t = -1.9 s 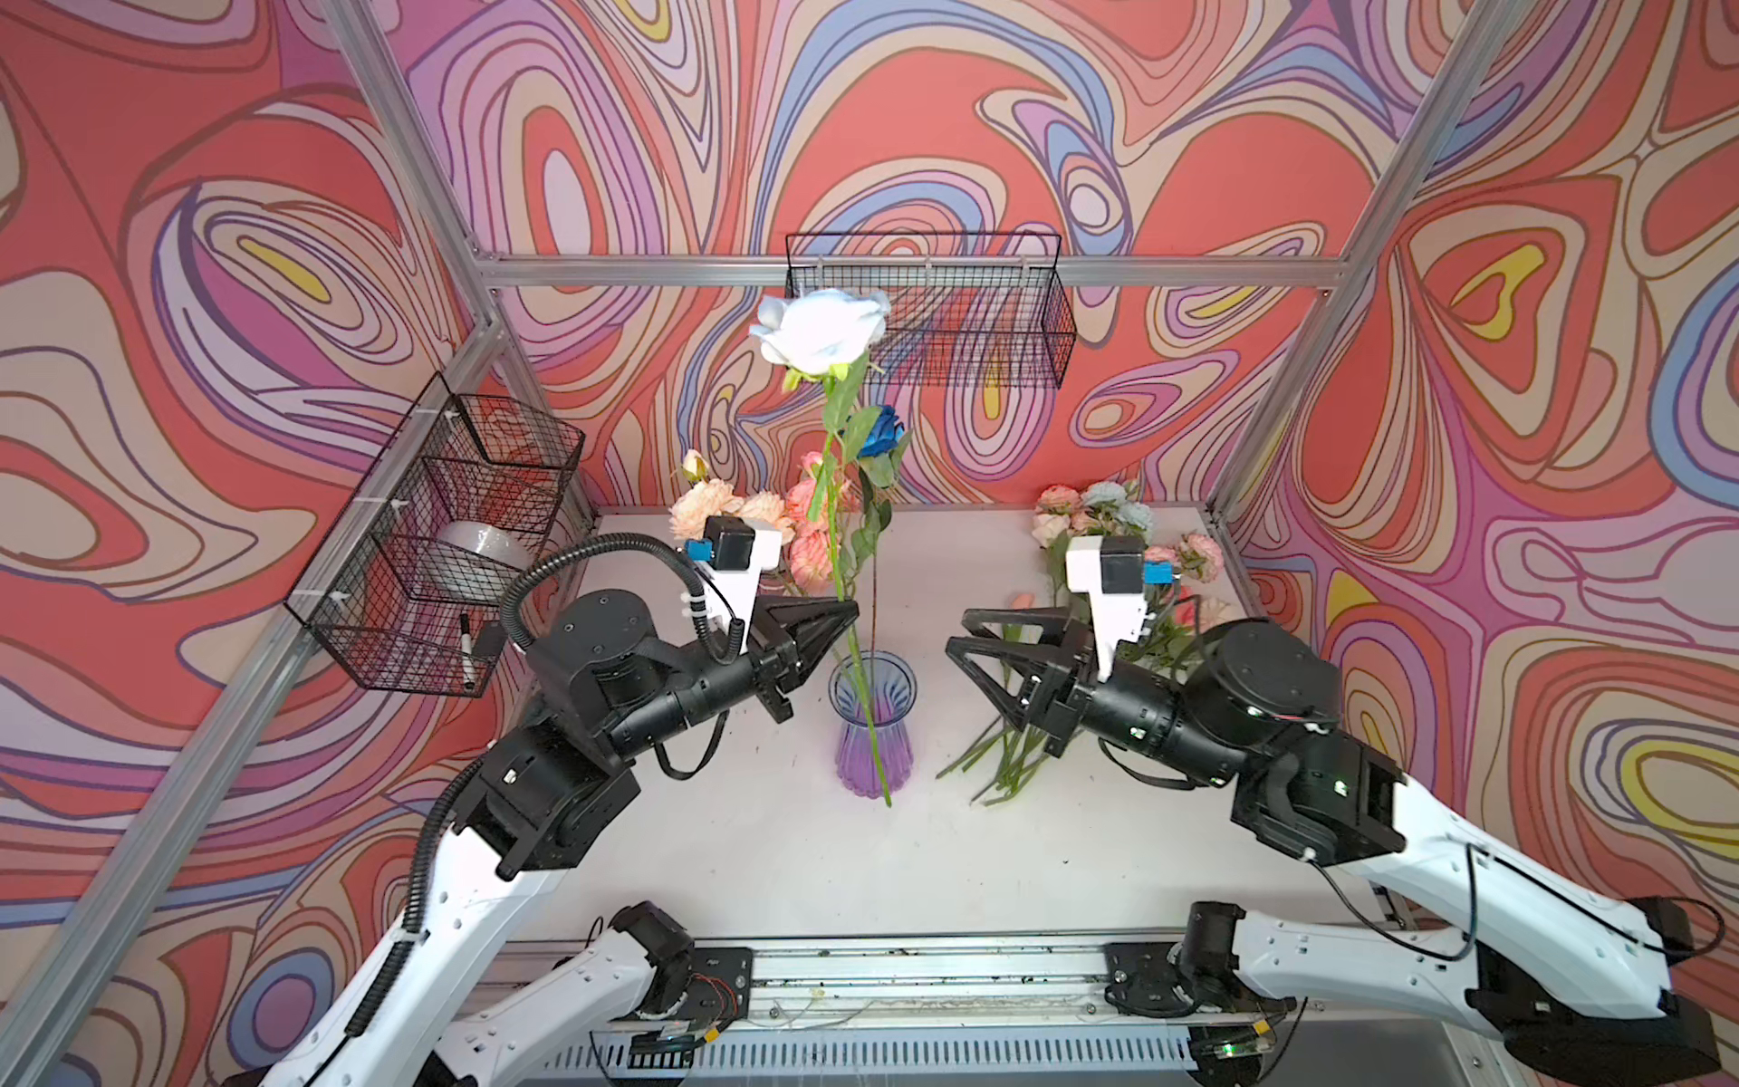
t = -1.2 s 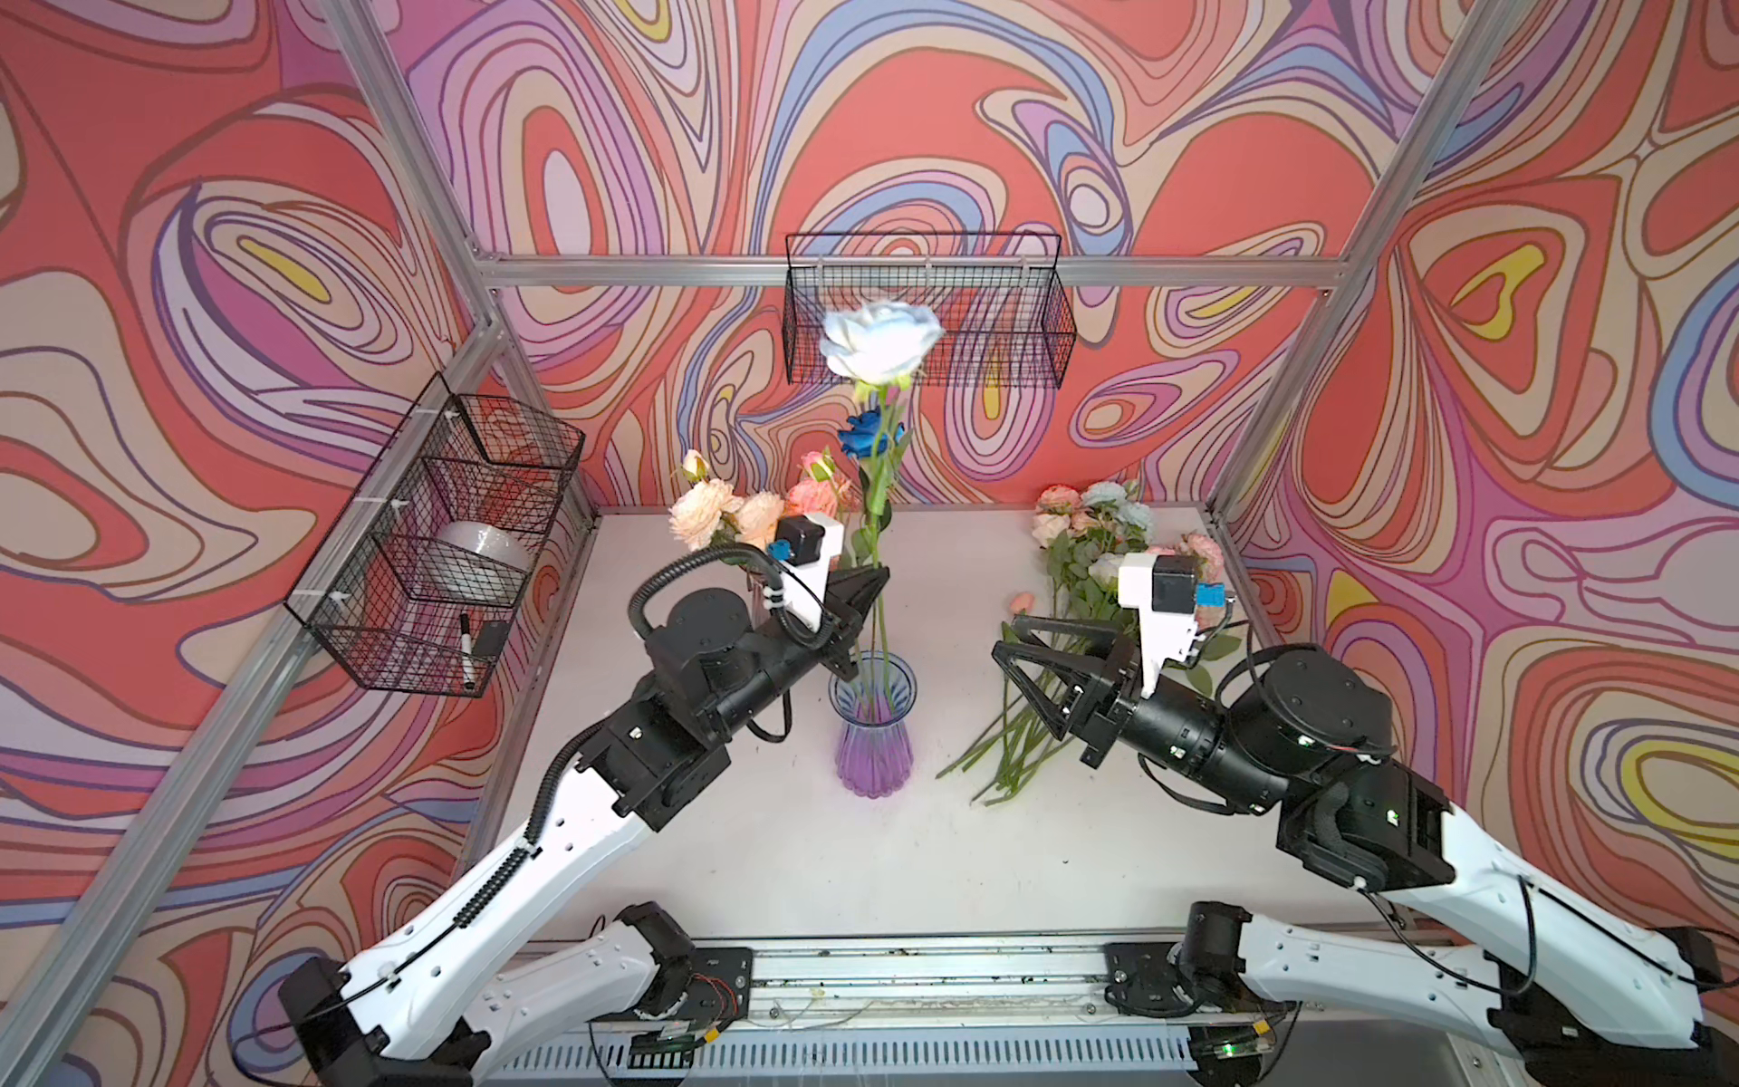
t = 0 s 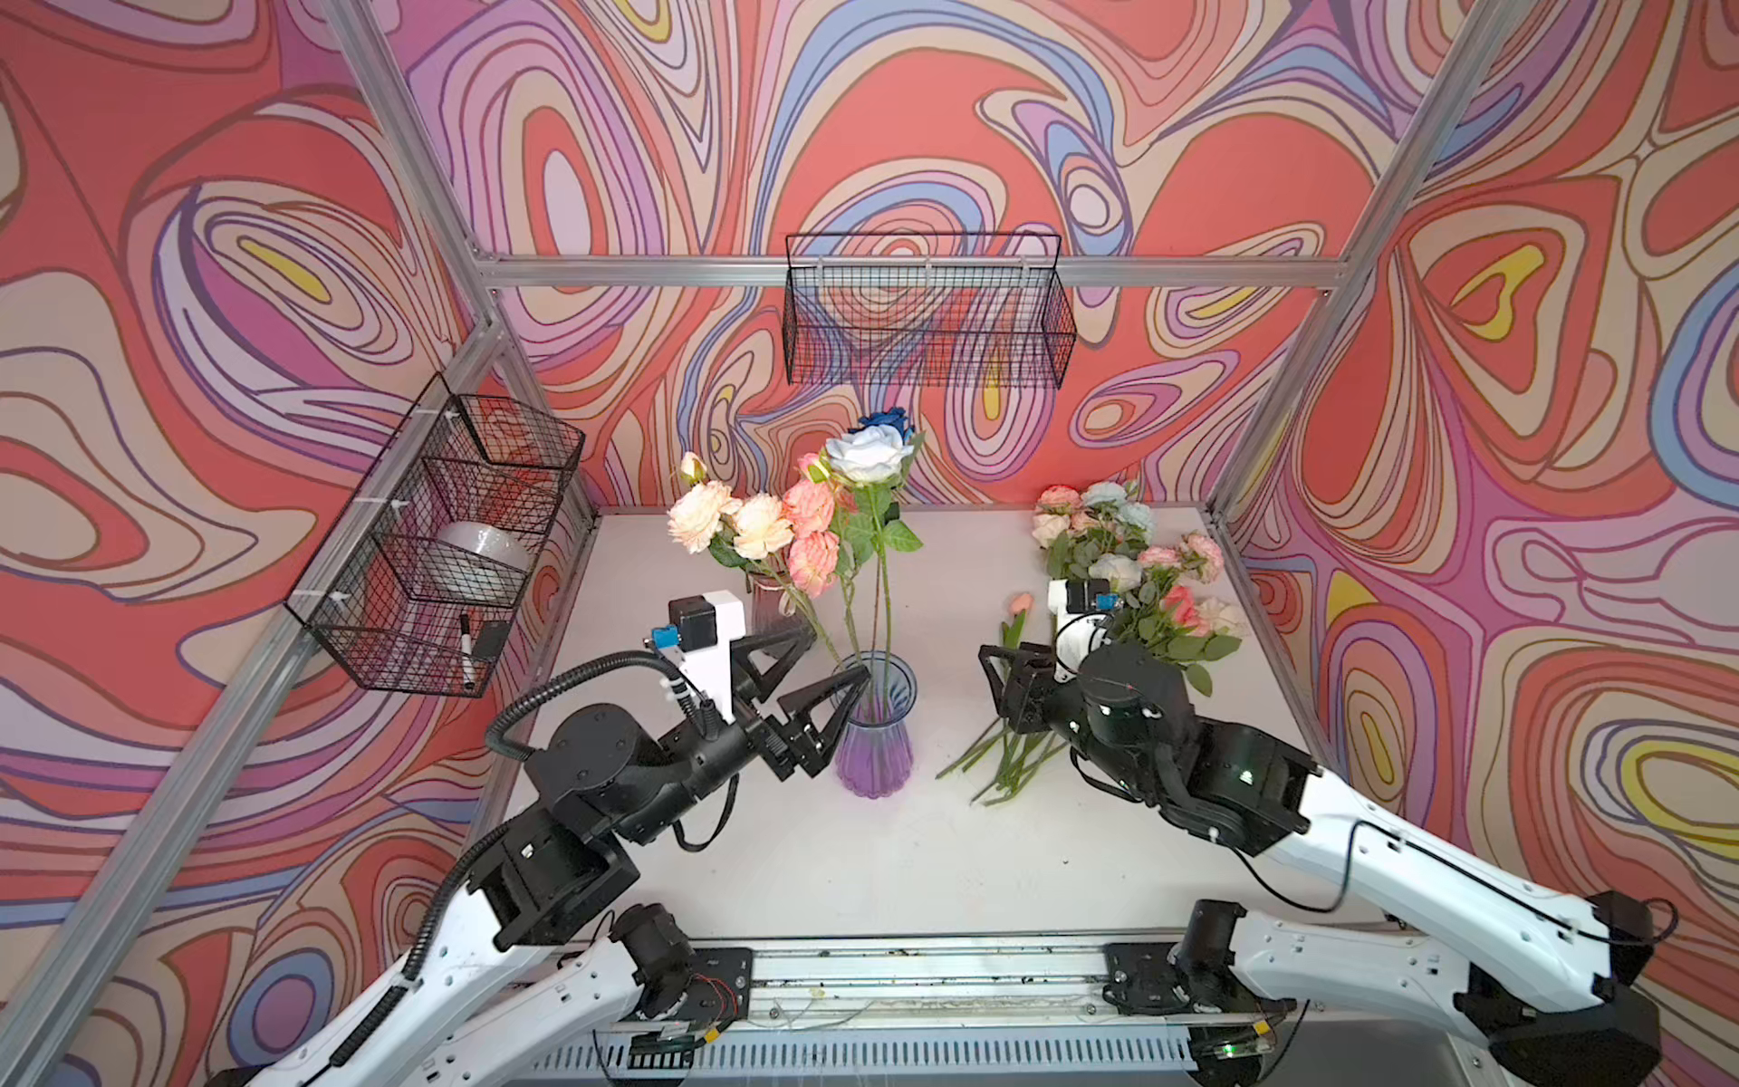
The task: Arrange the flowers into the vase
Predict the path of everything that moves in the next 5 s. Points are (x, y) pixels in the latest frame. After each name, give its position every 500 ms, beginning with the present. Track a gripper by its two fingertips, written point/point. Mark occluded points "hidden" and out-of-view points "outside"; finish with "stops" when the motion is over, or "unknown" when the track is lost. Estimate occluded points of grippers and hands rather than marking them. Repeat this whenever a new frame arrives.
large coral rose: (1125, 669) (1125, 669) (1125, 669) (1125, 658) (1125, 640) (1127, 612) (1104, 555) (993, 538) (863, 585) (814, 560) (806, 484)
robot's left gripper: (816, 629)/(868, 669) (802, 712)/(849, 744) (793, 736)/(840, 763) (790, 740)/(838, 766) (790, 741)/(838, 766) (794, 738)/(844, 763) (806, 722)/(849, 762) (867, 692)/(896, 736) (890, 667)/(911, 705) (898, 671)/(899, 674) (885, 567)/(888, 571)
robot's right gripper: (983, 649)/(1017, 648) (1042, 666)/(1057, 675) (1062, 679)/(1072, 687) (1060, 693)/(1068, 701) (1073, 691)/(1073, 691) (1098, 654)/(1098, 654) (1092, 621)/(1092, 621) (998, 661)/(998, 661) (905, 748)/(905, 748) (895, 756)/(896, 732) (946, 744)/(949, 711)

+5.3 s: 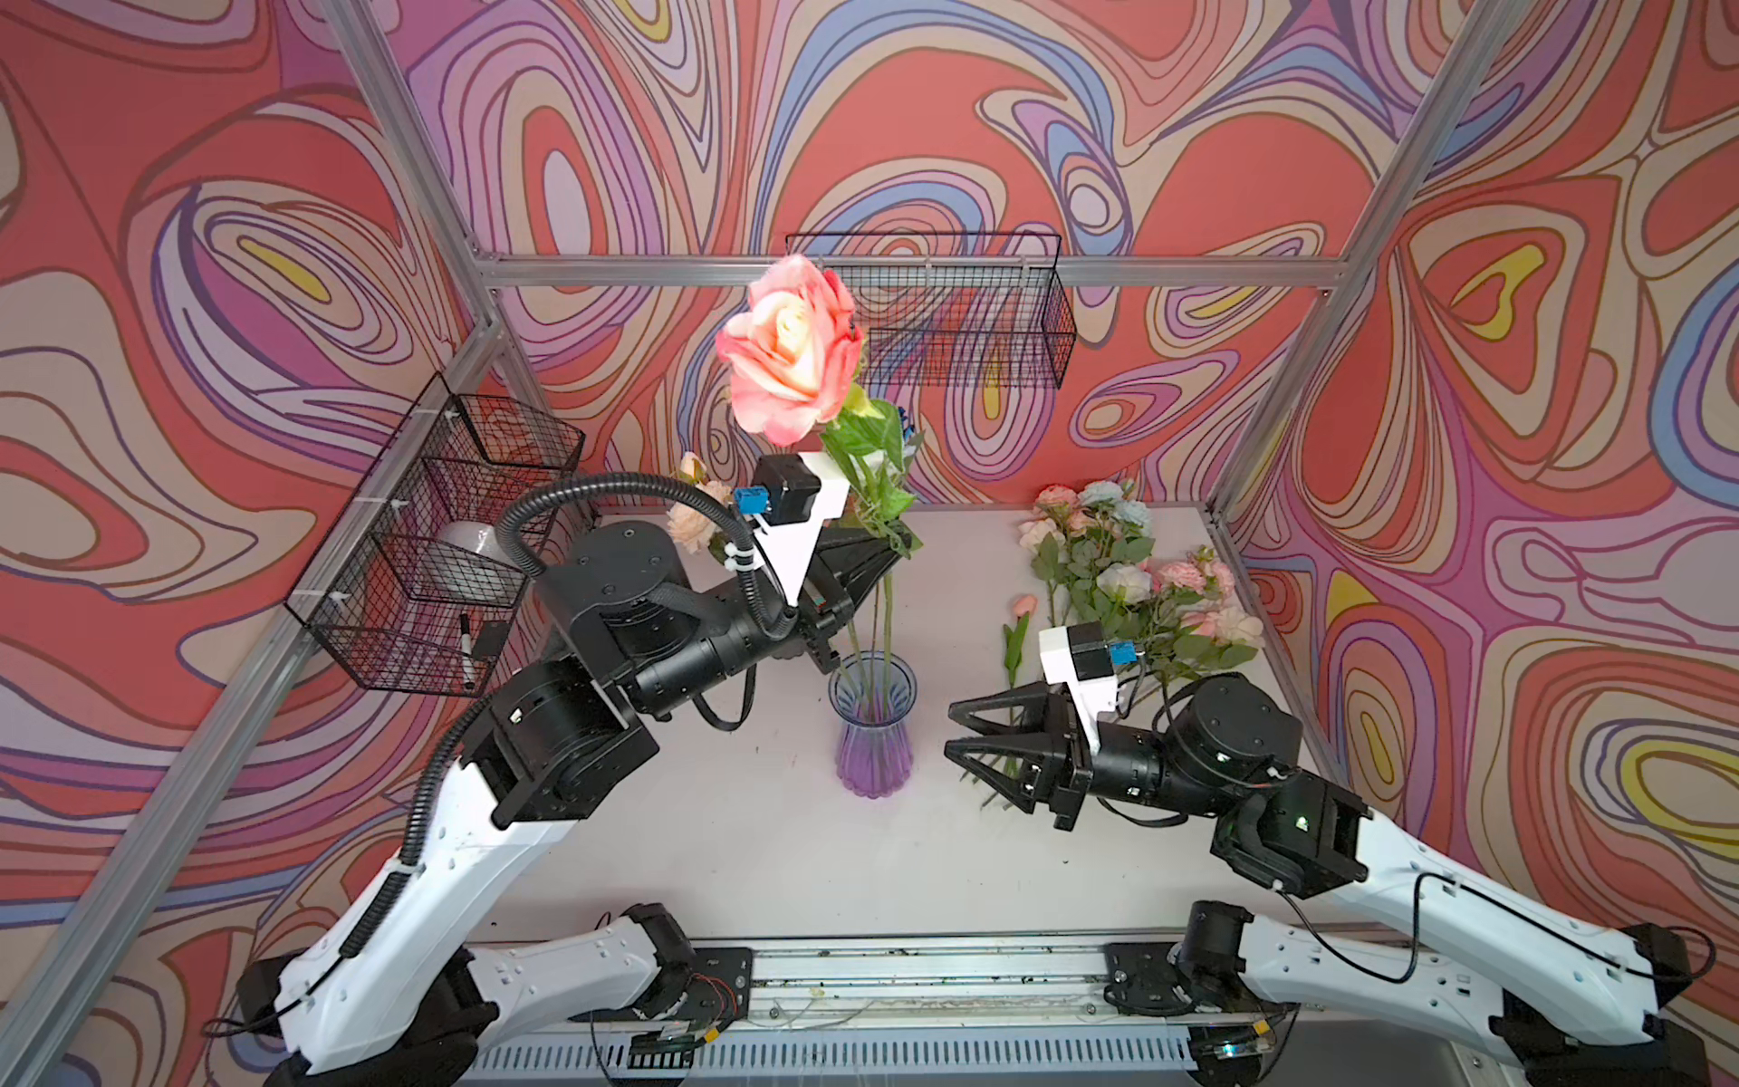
large coral rose: (829, 448) (897, 549) (884, 563) (908, 563) stops
pink tulip: (1013, 663) (1013, 663) (1013, 663) (1013, 663) (1013, 663) (1013, 663) (1013, 663) (1013, 663) (1016, 620) (1087, 548) (981, 559)
robot's left gripper: (904, 536)/(907, 540) (923, 616)/(926, 618) (893, 614)/(913, 625) (860, 580)/(923, 612) (812, 661)/(868, 702) (793, 722)/(842, 751) (790, 737)/(839, 762) stops
robot's right gripper: (946, 746)/(950, 714) (955, 747)/(959, 716) (959, 746)/(964, 716) (960, 739)/(967, 706) (959, 713)/(978, 697) (1021, 681)/(1037, 685) (999, 672)/(1013, 677) (1007, 682)/(1011, 683) (1010, 640)/(1010, 640) (1071, 568)/(1071, 568) (983, 598)/(983, 598)

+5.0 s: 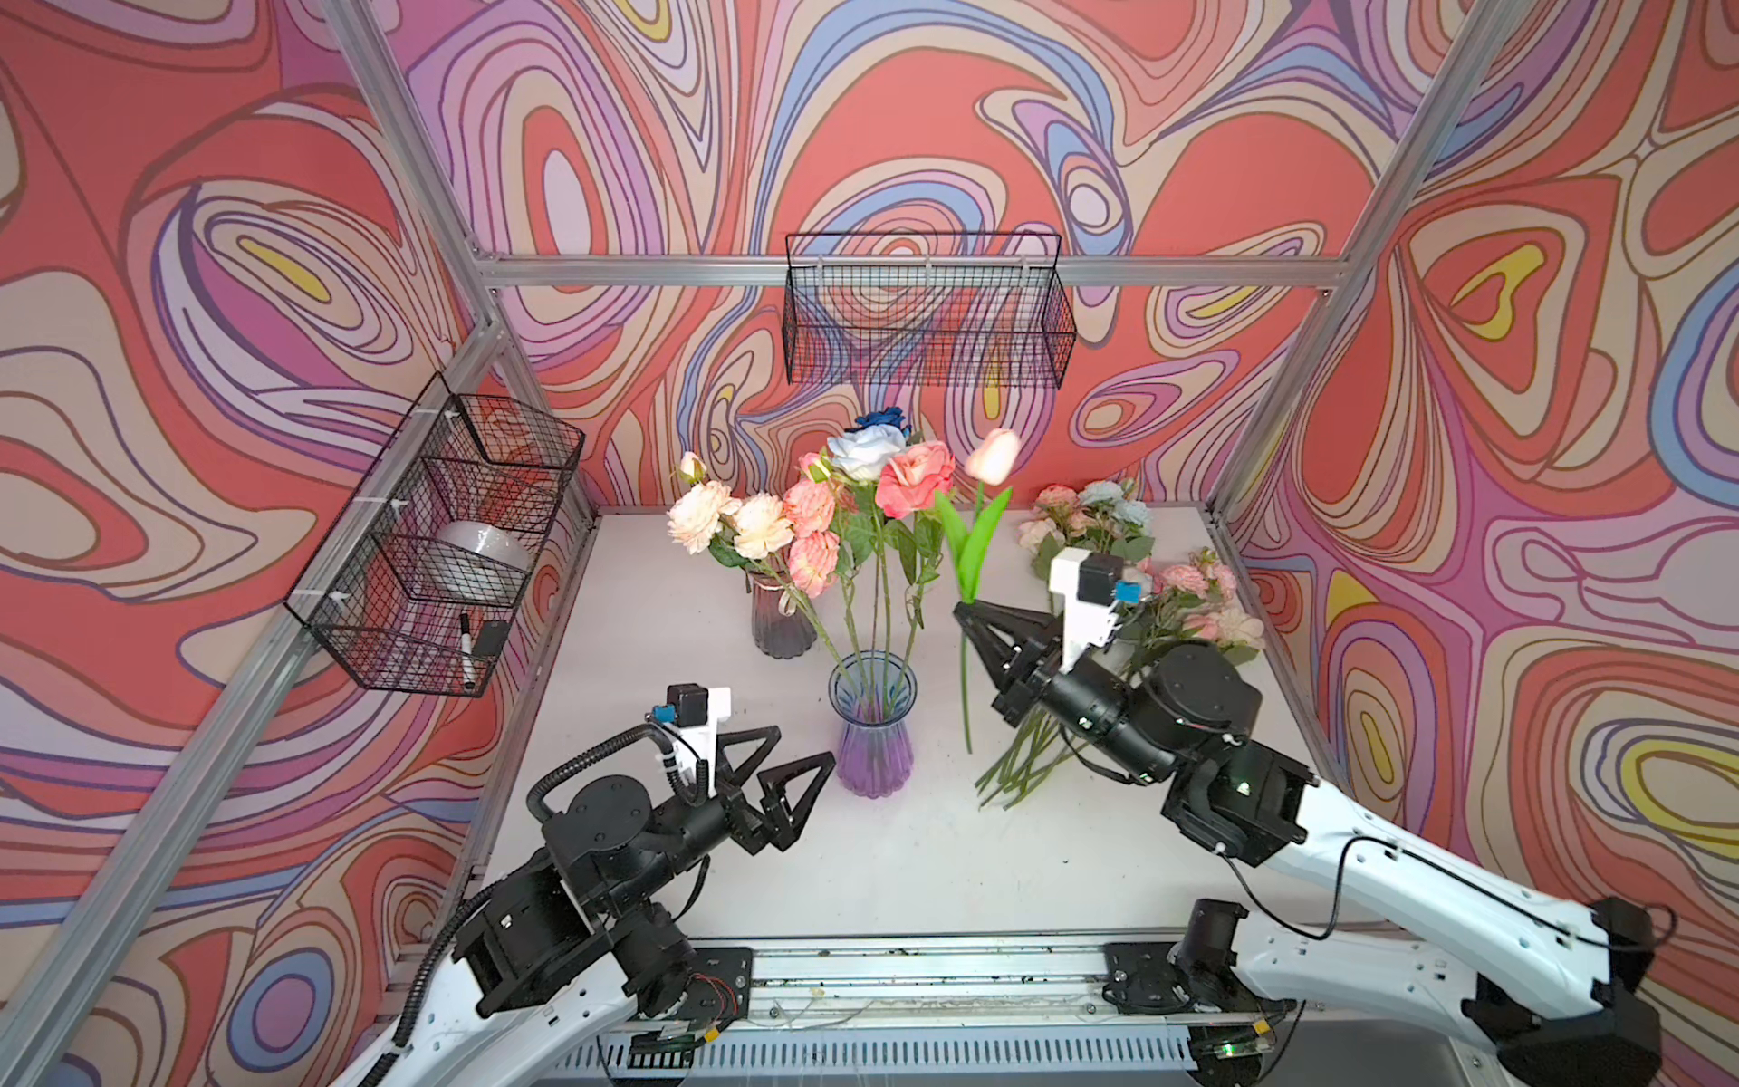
pink tulip: (973, 560) (791, 576) (780, 601) (840, 680) stops
robot's right gripper: (963, 604)/(963, 604) (801, 610)/(801, 610) (797, 631)/(797, 631) (824, 646)/(851, 626) (919, 696)/(942, 681) (1051, 682)/(1064, 688) (1102, 702)/(1112, 712) (1125, 727)/(1140, 744) (1127, 700)/(1146, 720) (1118, 714)/(1137, 734) (1148, 716)/(1148, 716)

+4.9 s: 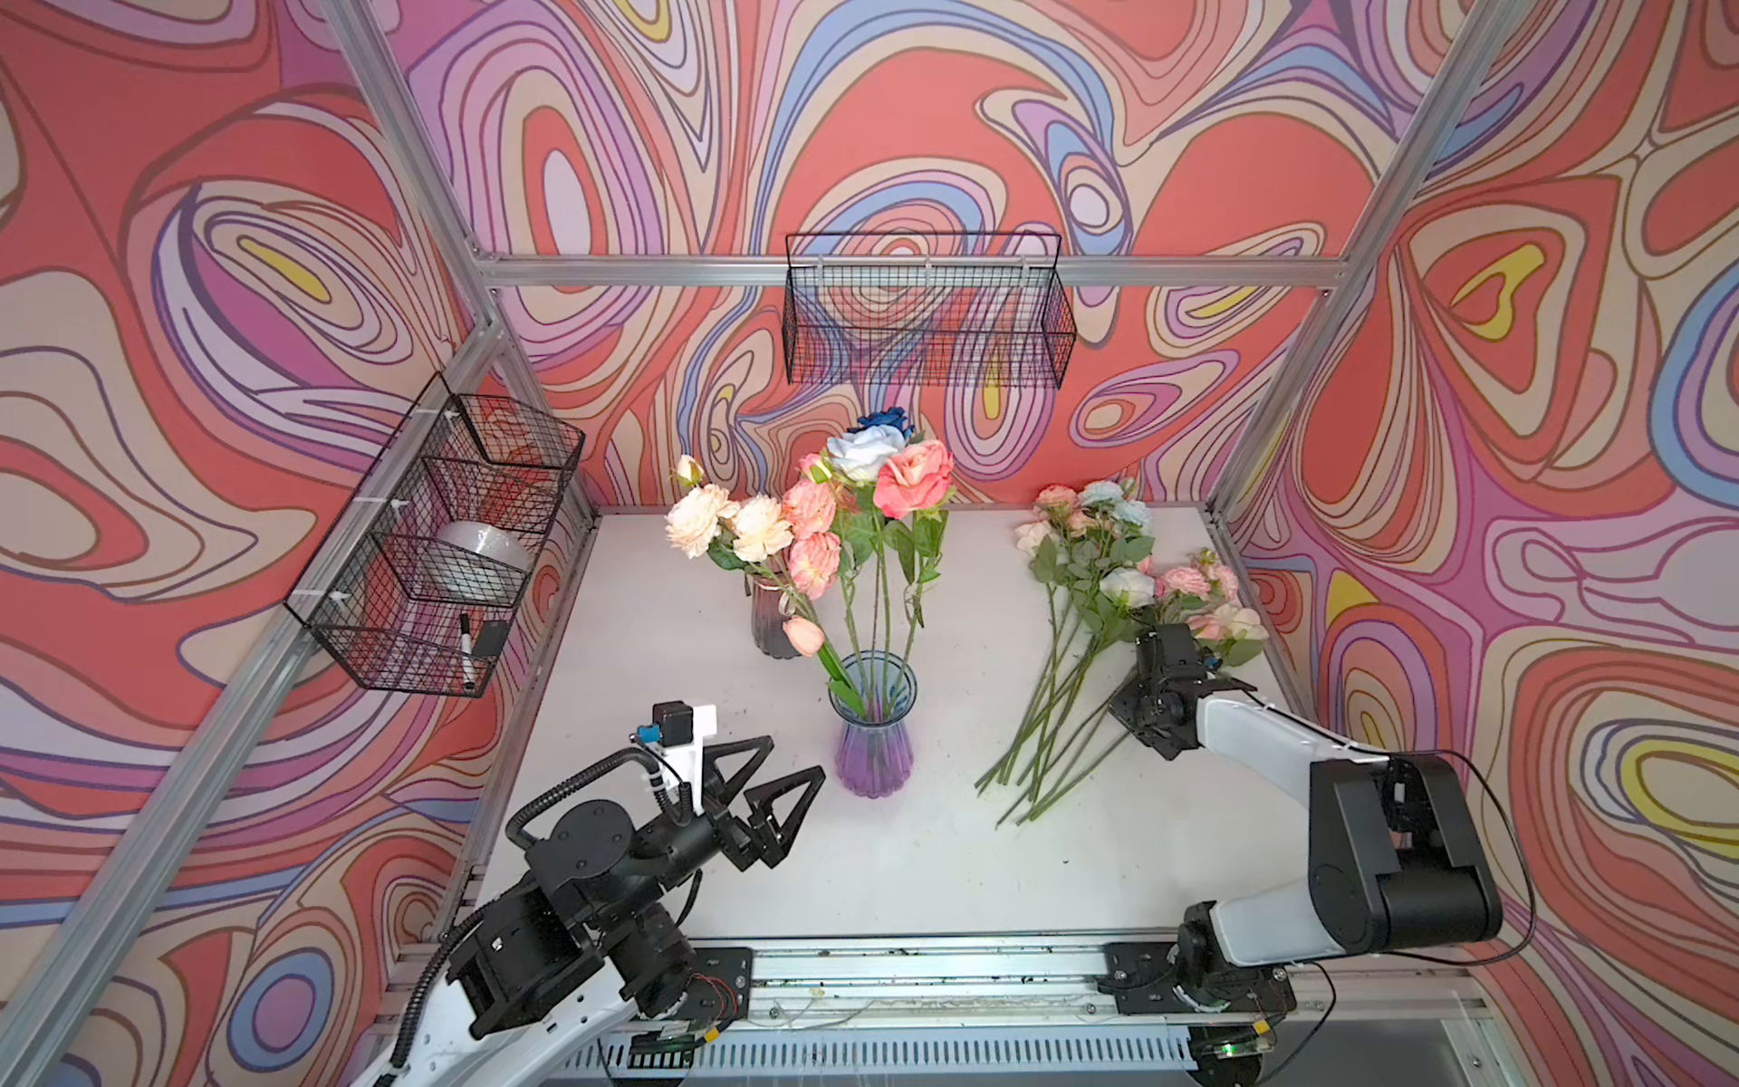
cream rose: (1166, 674) (1184, 623) (1169, 533) (1070, 439) (919, 428) (823, 457) (836, 519) (846, 576) stops
robot's right gripper: (1138, 720)/(1138, 720) (1177, 700)/(1177, 700) (1113, 606)/(1113, 606) (1040, 529)/(1040, 529) (870, 571)/(870, 571) (849, 587)/(849, 587) (857, 652)/(857, 652) (851, 683)/(872, 669) (879, 695)/(906, 677) (975, 701)/(993, 699) (1090, 700)/(1101, 707)

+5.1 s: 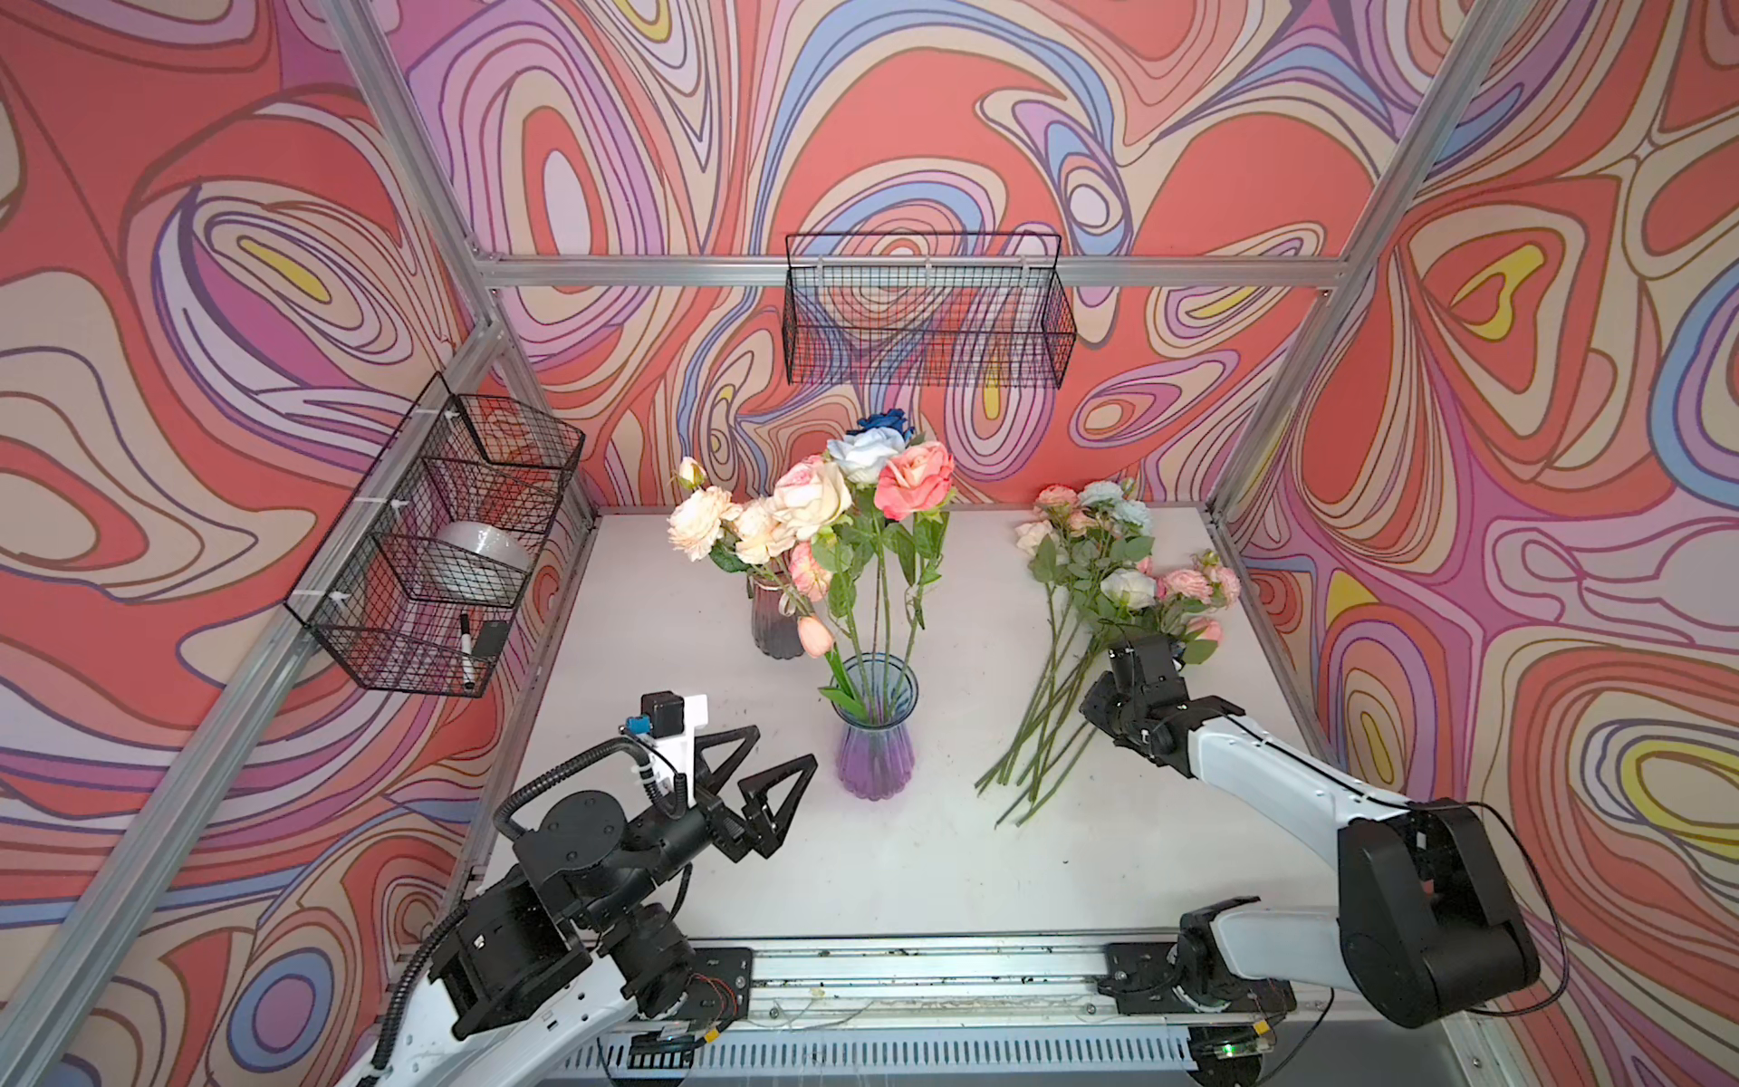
pink peony stem with two blooms: (1147, 655) (1147, 658) (1156, 636) (1166, 614) (1177, 489) (1046, 326) (807, 313) (816, 308) (802, 427) (851, 467) (861, 508)
robot's left gripper: (760, 730)/(814, 760) (760, 731)/(814, 760) (761, 732)/(815, 761) (765, 731)/(819, 760) (766, 730)/(820, 758) (765, 725)/(820, 752) (763, 723)/(818, 751) (763, 725)/(818, 752) (761, 722)/(816, 750) (768, 701)/(817, 725) (776, 685)/(833, 707)
robot's right gripper: (1099, 702)/(1109, 710) (1109, 712)/(1115, 716) (1119, 701)/(1119, 701) (1139, 667)/(1139, 667) (1136, 584)/(1136, 584) (1012, 529)/(1012, 529) (852, 583)/(852, 583) (854, 551)/(854, 551) (849, 610)/(849, 610) (871, 640)/(871, 640) (879, 666)/(879, 666)

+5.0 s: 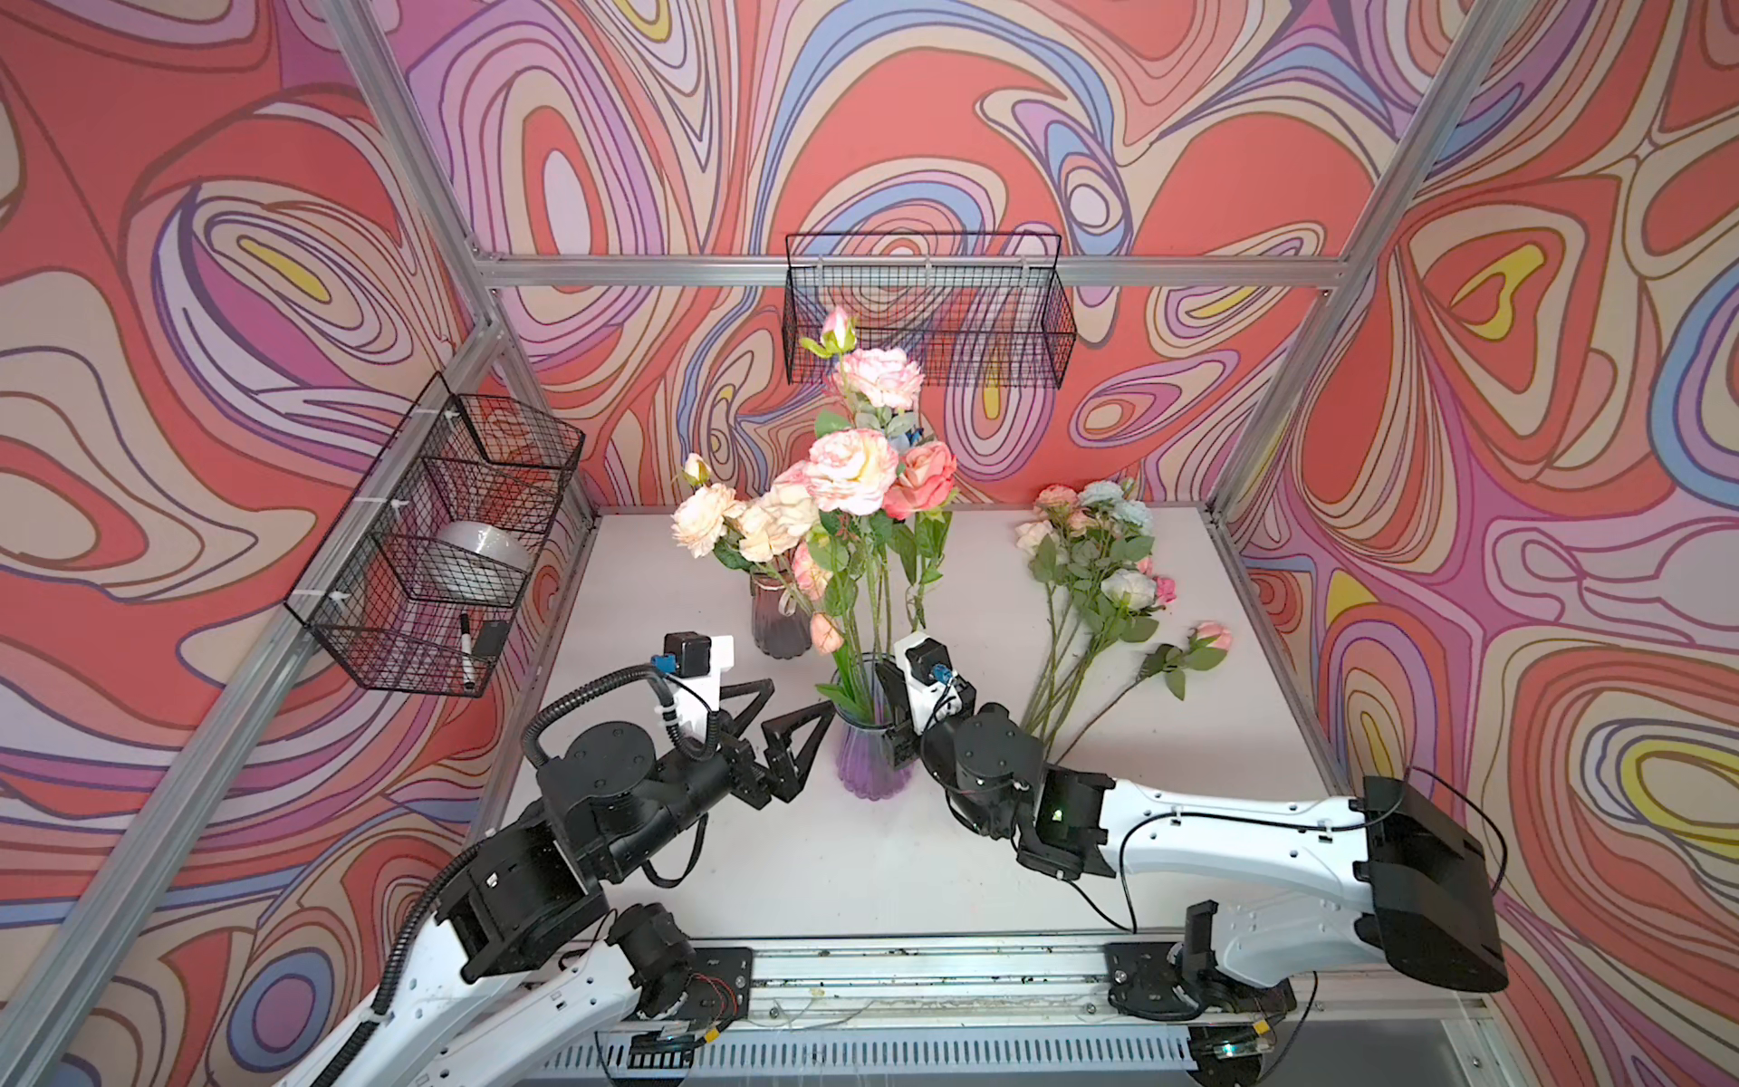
small pink rose: (1136, 690) (1136, 690) (1136, 690) (1136, 690) (1136, 690) (1136, 690) (1136, 690) (1136, 690) (1136, 690) (1153, 682) (1181, 669)
robot's left gripper: (776, 684)/(833, 707) (768, 685)/(827, 708) (766, 688)/(825, 712) (763, 692)/(822, 715) (755, 694)/(816, 715) (744, 698)/(805, 721) (743, 740)/(802, 754) stops
robot's right gripper: (879, 666)/(879, 666) (870, 651)/(904, 634) (867, 596)/(894, 585) (880, 604)/(880, 604) (869, 630)/(901, 615) (943, 661)/(971, 648) (993, 710)/(1013, 710) (1118, 708)/(1137, 726) (1108, 689)/(1130, 708) (1117, 698)/(1120, 700) (1153, 699)/(1153, 699)

